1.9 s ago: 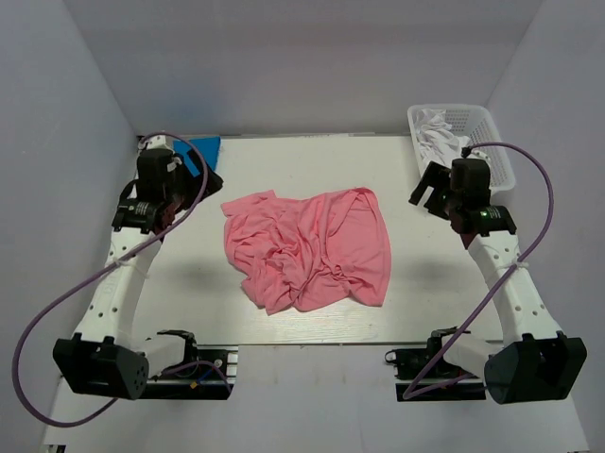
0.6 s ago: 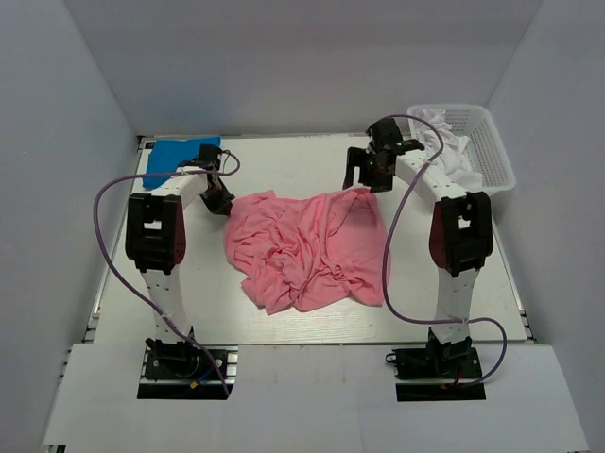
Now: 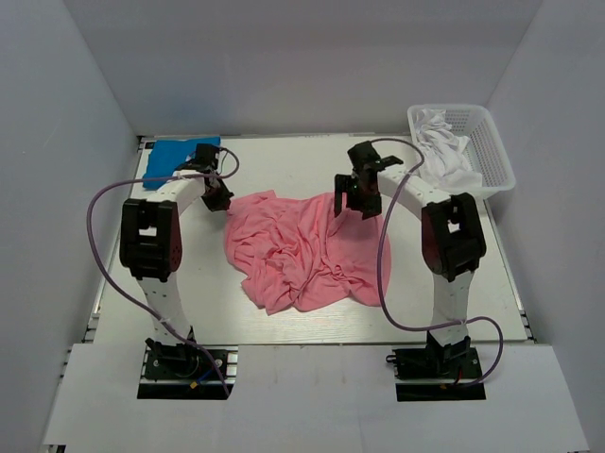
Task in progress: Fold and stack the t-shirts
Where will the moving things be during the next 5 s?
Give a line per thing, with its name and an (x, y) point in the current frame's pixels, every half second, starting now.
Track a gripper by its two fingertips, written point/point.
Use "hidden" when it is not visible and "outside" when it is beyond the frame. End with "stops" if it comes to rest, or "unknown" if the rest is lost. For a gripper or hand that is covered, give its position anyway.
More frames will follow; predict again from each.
pink t-shirt: (309, 248) (309, 248) (309, 248) (310, 248) (312, 246) (285, 181) (273, 154) (250, 195) (261, 232) (273, 252) (286, 238)
robot's left gripper: (226, 208)/(226, 208) (224, 203)/(224, 203) (218, 213)/(232, 205) (229, 210)/(230, 210) (231, 195)/(231, 195) (184, 121)/(184, 121) (112, 93)/(112, 93) (36, 99)/(36, 99) (12, 133)/(12, 133) (139, 122)/(139, 122) (200, 142)/(200, 142)
robot's right gripper: (336, 215)/(362, 217) (351, 176)/(377, 179) (356, 186)/(379, 187) (359, 191)/(364, 191) (366, 171)/(366, 171) (397, 118)/(397, 118) (445, 100)/(445, 100) (488, 114)/(488, 114) (515, 167)/(515, 167) (434, 162)/(434, 162) (408, 178)/(408, 178)

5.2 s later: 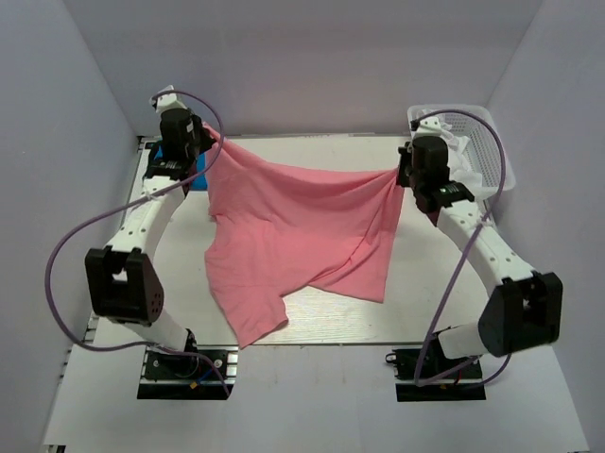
pink t-shirt: (290, 233) (293, 221) (294, 222) stops
robot's left gripper: (206, 131)/(206, 131) (222, 123)/(222, 123) (220, 118)/(243, 108) (237, 173)/(261, 164) (239, 222)/(264, 211) (240, 223)/(264, 212) (241, 224)/(265, 213) (241, 224)/(265, 213) (241, 224)/(265, 213) (240, 224)/(264, 213) (237, 228)/(261, 216)
robot's right gripper: (404, 167)/(404, 167) (398, 141)/(398, 141) (377, 131)/(406, 131) (374, 223)/(399, 227) (375, 212)/(402, 217) (370, 187)/(392, 190) (373, 189)/(388, 191) (376, 193)/(389, 196) (377, 194)/(381, 195) (383, 198)/(383, 198) (398, 201)/(398, 201)

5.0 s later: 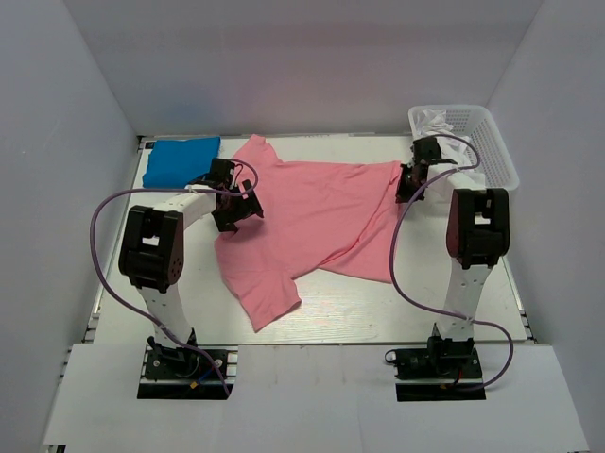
pink t-shirt: (298, 224) (298, 224) (299, 224) (298, 224) (298, 224) (299, 225) (306, 237) stops
robot's right gripper: (399, 201)/(399, 201) (409, 201)/(409, 201) (415, 205)/(415, 205) (406, 201)/(420, 204) (368, 224)/(392, 229) (355, 257)/(379, 264) (390, 283)/(416, 298) (408, 252)/(436, 266) (380, 268)/(406, 274) (377, 287)/(395, 293) (381, 269)/(381, 269)

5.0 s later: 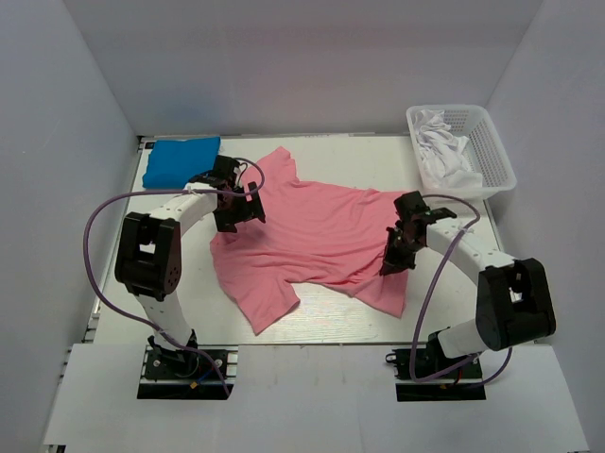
robot's left gripper: (238, 230)/(264, 221) (239, 230)/(264, 221) (239, 228)/(264, 219) (239, 231)/(265, 222) (240, 231)/(265, 221) (240, 231)/(265, 221) (240, 231)/(265, 221) (240, 231)/(265, 221) (238, 231)/(263, 221) (233, 233)/(258, 223) (220, 228)/(245, 218)
robot's right gripper: (381, 273)/(381, 273) (367, 221)/(367, 221) (349, 207)/(369, 209) (362, 241)/(386, 245) (352, 238)/(369, 245) (326, 249)/(345, 251) (345, 251)/(368, 250) (334, 255)/(343, 256) (368, 250)/(368, 250) (428, 271)/(428, 271) (404, 255)/(415, 259)

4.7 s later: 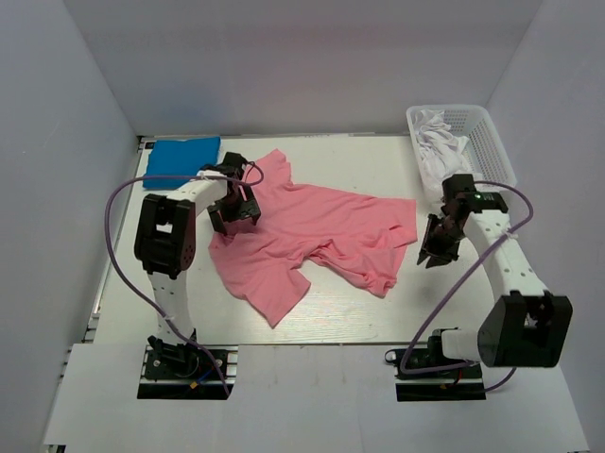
pink t-shirt: (302, 236) (298, 235) (295, 235) (295, 235) (295, 235) (295, 235) (294, 230) (296, 228) (296, 228) (296, 227) (301, 216)
robot's left gripper: (226, 233)/(252, 224) (218, 219)/(244, 211) (227, 271)/(256, 261) (237, 313)/(267, 305) (243, 329)/(269, 322) (259, 321)/(259, 321) (262, 178)/(262, 178) (248, 264)/(276, 261) (279, 309)/(304, 308) (276, 313)/(294, 311) (274, 295)/(274, 295)
robot's right gripper: (418, 262)/(425, 265) (386, 263)/(412, 273) (368, 284)/(389, 293) (368, 294)/(384, 302) (368, 293)/(374, 297) (374, 295)/(374, 295) (387, 220)/(387, 220) (384, 235)/(384, 235) (382, 245)/(382, 245) (385, 244)/(385, 244) (389, 243)/(389, 243)

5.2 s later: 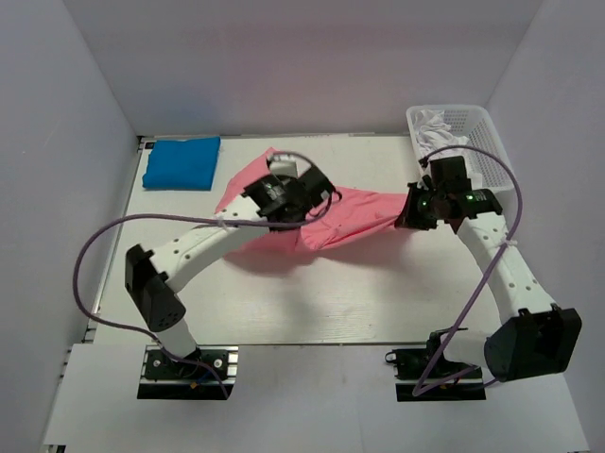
pink t-shirt: (304, 210) (303, 180) (282, 169) (289, 191) (304, 220) (319, 218) (306, 137) (298, 87) (290, 117) (283, 146) (281, 228)
robot's left gripper: (285, 220)/(285, 220) (173, 92)/(173, 92) (80, 77)/(80, 77) (63, 66)/(63, 66) (211, 115)/(211, 115) (230, 121)/(230, 121) (194, 40)/(194, 40) (167, 6)/(167, 6) (163, 9)/(163, 9) (121, 25)/(121, 25) (99, 78)/(99, 78)
robot's right gripper: (397, 223)/(397, 223) (441, 169)/(441, 169) (501, 135)/(501, 135) (547, 148)/(547, 148) (445, 186)/(445, 186) (413, 174)/(413, 174) (423, 63)/(423, 63) (445, 57)/(445, 57) (462, 57)/(462, 57) (499, 93)/(499, 93) (532, 135)/(532, 135)

